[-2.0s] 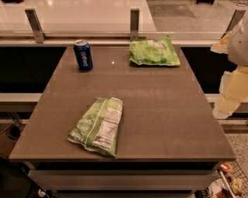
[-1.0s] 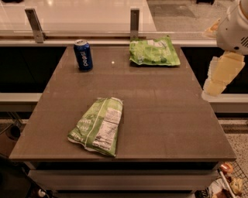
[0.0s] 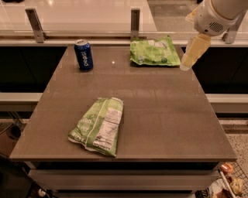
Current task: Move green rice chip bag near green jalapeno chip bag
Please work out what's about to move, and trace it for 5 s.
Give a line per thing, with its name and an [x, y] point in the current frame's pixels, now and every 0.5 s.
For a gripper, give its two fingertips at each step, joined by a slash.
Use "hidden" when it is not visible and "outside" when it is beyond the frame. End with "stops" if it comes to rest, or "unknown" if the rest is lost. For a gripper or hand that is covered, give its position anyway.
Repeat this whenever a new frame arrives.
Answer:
robot gripper: [184, 68]/[187, 19] [174, 65]/[180, 20] [170, 64]/[178, 20] [161, 64]/[168, 25] [149, 67]/[157, 33] [147, 68]/[155, 34] [145, 69]/[153, 36] [144, 67]/[152, 40] [143, 65]/[149, 45] [143, 63]/[147, 51] [144, 61]/[147, 53]

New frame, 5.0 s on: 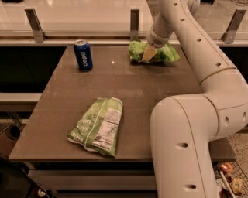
green rice chip bag: [153, 51] [160, 48] [168, 45] [176, 47] [184, 51] [189, 55] [193, 59] [190, 69] [185, 80] [178, 93] [176, 97]
robot gripper: [144, 61]/[147, 53] [151, 57]/[153, 50] [158, 54]/[160, 47] [164, 56]/[166, 49] [172, 59]/[174, 52] [177, 64]/[178, 56] [182, 68]/[183, 61] [178, 79]/[179, 71] [172, 91]/[173, 83] [165, 104]/[166, 95] [164, 108]/[164, 99]

